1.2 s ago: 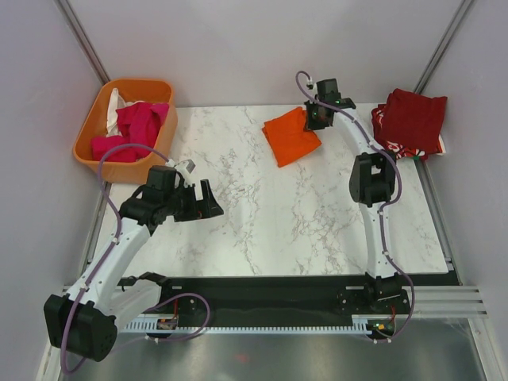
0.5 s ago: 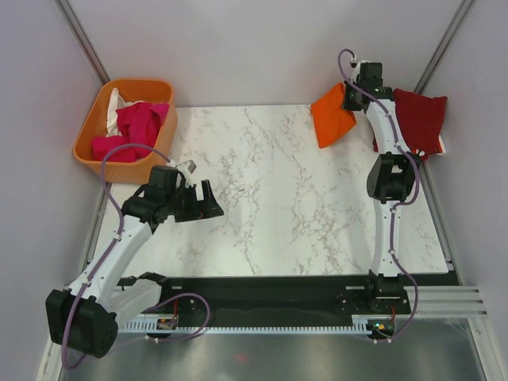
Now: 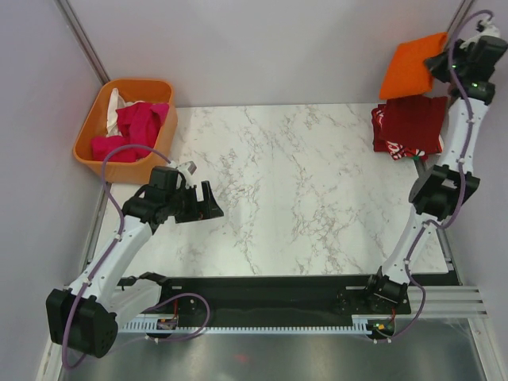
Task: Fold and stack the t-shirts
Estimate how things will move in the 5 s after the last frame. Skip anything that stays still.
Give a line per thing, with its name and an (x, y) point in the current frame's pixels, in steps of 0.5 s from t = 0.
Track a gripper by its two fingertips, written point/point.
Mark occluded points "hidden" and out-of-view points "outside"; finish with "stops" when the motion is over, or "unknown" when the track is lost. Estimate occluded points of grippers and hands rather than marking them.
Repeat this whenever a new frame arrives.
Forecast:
folded orange t-shirt: (411, 67) (407, 92) (395, 68) (401, 99) (407, 110) (412, 115) stops
robot's left gripper: (200, 216)/(222, 213) (200, 217)/(222, 213) (200, 216)/(222, 213) (201, 216)/(223, 213) (202, 217)/(223, 213) (202, 215)/(223, 212) (202, 214)/(223, 212) (201, 213)/(222, 211) (195, 208)/(217, 207) (179, 202)/(203, 201) (175, 202)/(200, 201)
robot's right gripper: (424, 63)/(424, 63) (414, 77)/(414, 77) (416, 61)/(416, 61) (422, 101)/(422, 101) (429, 118)/(429, 118) (432, 126)/(433, 127) (432, 112)/(453, 128) outside (433, 117)/(458, 140) (398, 145)/(424, 163) (390, 148)/(417, 165)

